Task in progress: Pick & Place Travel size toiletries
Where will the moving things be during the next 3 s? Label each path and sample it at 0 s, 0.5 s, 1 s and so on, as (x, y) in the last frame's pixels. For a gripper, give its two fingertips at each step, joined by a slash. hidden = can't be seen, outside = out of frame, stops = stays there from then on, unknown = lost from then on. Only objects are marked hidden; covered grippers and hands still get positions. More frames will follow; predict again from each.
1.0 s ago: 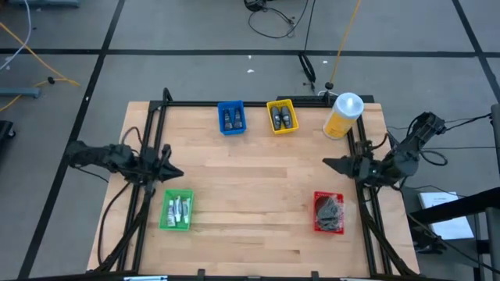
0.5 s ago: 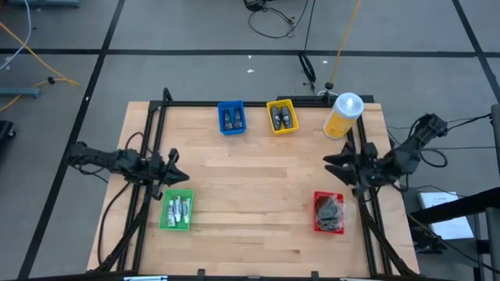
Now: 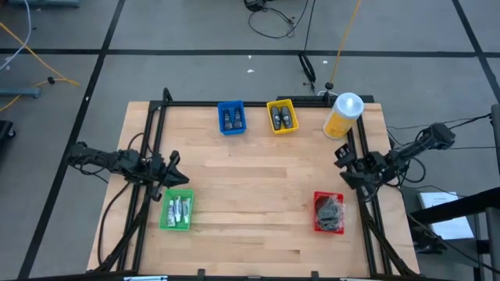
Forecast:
robot's right gripper: (337, 176)/(332, 167) (322, 175)/(320, 166) (321, 150)/(323, 142) stops

